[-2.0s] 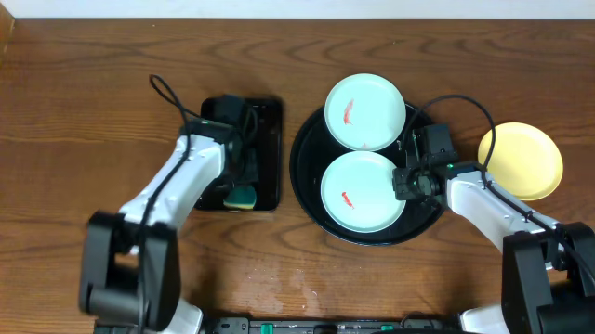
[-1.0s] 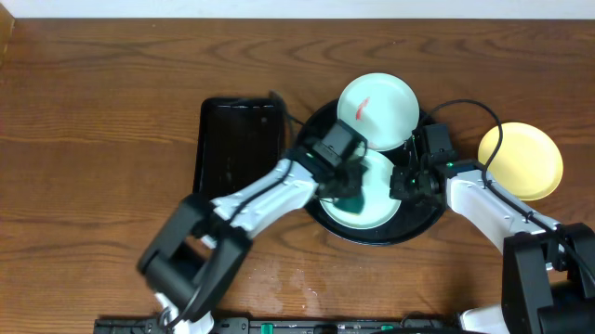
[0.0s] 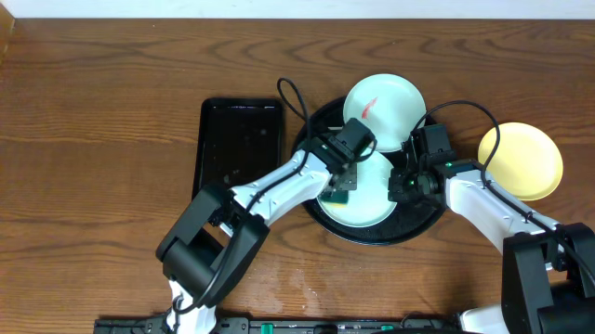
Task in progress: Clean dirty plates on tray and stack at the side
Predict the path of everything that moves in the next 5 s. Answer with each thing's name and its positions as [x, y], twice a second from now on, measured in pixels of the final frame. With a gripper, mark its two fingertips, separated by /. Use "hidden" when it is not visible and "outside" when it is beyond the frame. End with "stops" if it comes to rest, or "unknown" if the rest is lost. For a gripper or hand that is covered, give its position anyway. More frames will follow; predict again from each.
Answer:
green and yellow sponge: [337, 184] [365, 187] [362, 193] [335, 180] [308, 169] [263, 162] [240, 176] stops
mint green plate: [358, 187] [361, 187] [361, 187] [357, 185] [354, 185] [357, 187] [358, 184] [353, 164] [349, 145] [347, 135] [350, 137]
robot's left gripper: [335, 174]/[337, 174] [373, 183]/[375, 184] [350, 190]/[352, 190] [313, 172]/[315, 172] [296, 154]/[298, 155] [235, 150]/[237, 150] [216, 158]/[245, 155] [189, 161]/[231, 155] stops
robot's right gripper: [398, 190]/[398, 190] [402, 189]/[402, 189] [402, 189]/[402, 189] [396, 190]/[396, 190] [398, 189]/[398, 189] [399, 189]/[399, 189] [400, 187]/[400, 187] [397, 139]/[397, 139] [394, 101]/[394, 101] [384, 122]/[384, 122] [388, 132]/[388, 132]

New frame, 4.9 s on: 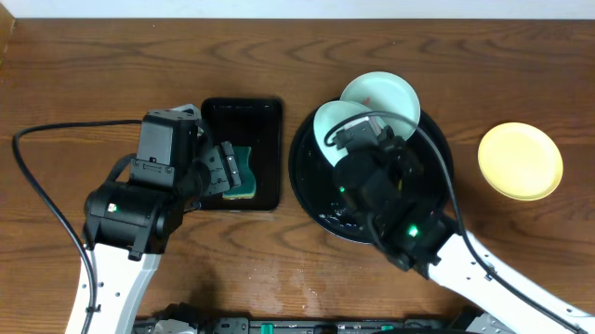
mint green plate: [350, 136] [353, 137] [357, 138] [358, 138] [361, 138] [373, 137] [394, 137] [423, 140] [461, 148] [499, 155] [522, 160]
robot's right gripper: [387, 130]/[387, 130] [387, 136]/[387, 136] [388, 136]/[388, 136] [389, 137]/[389, 137] [390, 136]/[390, 136] [395, 137]/[395, 137] [406, 154]/[406, 154] [519, 153]/[519, 153] [555, 192]/[555, 192] [515, 124]/[529, 135] [413, 117]/[432, 117]

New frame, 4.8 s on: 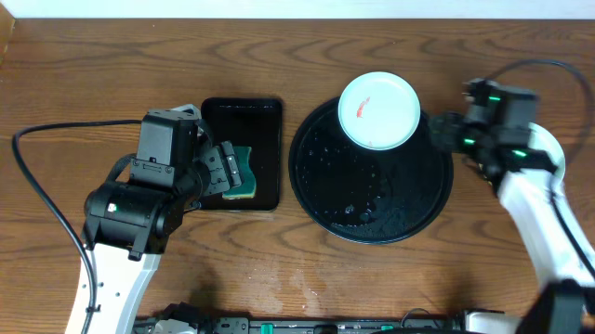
mint green plate: [379, 110] [378, 128] [377, 146] [373, 163] [371, 170] stops
robot's left gripper: [188, 162]/[231, 155] [188, 161]/[231, 155] [188, 161]/[231, 155] [188, 161]/[231, 155] [187, 156]/[230, 149] [203, 159]/[241, 155] [222, 162]/[241, 161] [231, 160]/[234, 160] [228, 153]/[232, 152] [220, 169]/[240, 168] [235, 175]/[237, 175]
robot's right gripper: [432, 120]/[451, 123] [416, 125]/[418, 125] [419, 153]/[419, 153] [406, 170]/[422, 173] [397, 168]/[412, 168] [395, 171]/[410, 171] stops

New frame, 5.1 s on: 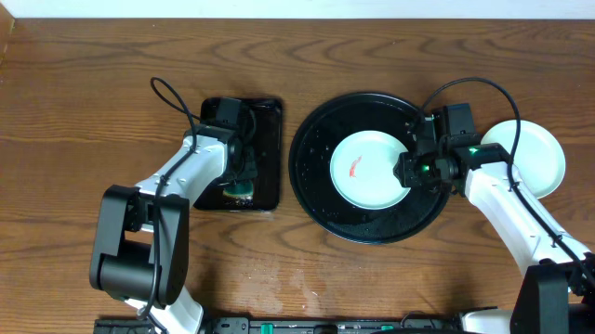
green and yellow sponge: [239, 177] [275, 170] [310, 163] [333, 162] [336, 169] [337, 173] [335, 173] [333, 173] [343, 174] [361, 175] [360, 186]
mint green plate: [371, 170] [371, 170] [371, 170] [369, 171] [366, 171] [363, 172] stops
robot's left gripper: [234, 175]/[236, 175] [230, 165]/[232, 164] [284, 140]/[286, 140] [355, 164]/[357, 164] [344, 174]/[346, 174] [342, 160]/[344, 161] [372, 168]/[374, 168] [335, 175]/[338, 175] [324, 165]/[326, 165] [363, 170]/[366, 170] [361, 184]/[363, 184]
robot's right gripper: [396, 171]/[408, 170] [404, 166]/[416, 166] [409, 173]/[410, 173] [408, 174]/[408, 174] [407, 175]/[407, 175] [401, 177]/[401, 177] stops

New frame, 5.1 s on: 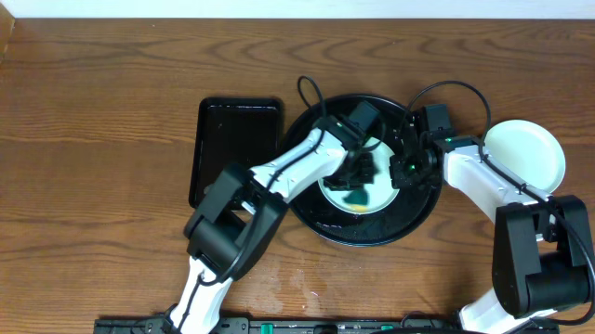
green and yellow sponge: [359, 188] [322, 159] [287, 166] [252, 173] [238, 176] stops
mint green plate: [359, 174] [359, 174] [358, 175] [357, 175] [373, 162] [400, 141] [386, 148] [373, 144] stops
robot's left gripper: [351, 182]/[354, 182] [314, 148]/[317, 148] [245, 143]/[248, 142] [222, 166]/[238, 164] [205, 163]/[244, 156] stops
robot's right gripper: [398, 177]/[398, 177] [398, 176]/[398, 176] [398, 176]/[398, 176] [396, 174]/[396, 174] [411, 157]/[411, 157] [443, 140]/[443, 140] [425, 140]/[425, 140] [404, 143]/[404, 143] [395, 149]/[395, 149] stops

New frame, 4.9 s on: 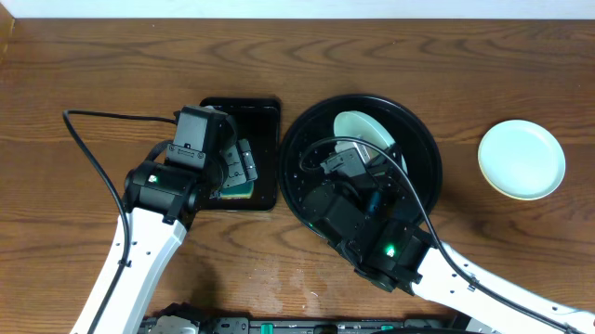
mint green plate: [370, 146] [368, 145] [378, 148] [504, 133] [523, 160] stops
robot's right gripper: [395, 147]/[395, 147] [393, 146]/[393, 146] [425, 139]/[425, 139] [550, 158]/[550, 158] [556, 173]/[567, 188] [459, 136]/[491, 141] [431, 200]/[480, 183] [433, 198]/[489, 185] [423, 197]/[473, 187] stops

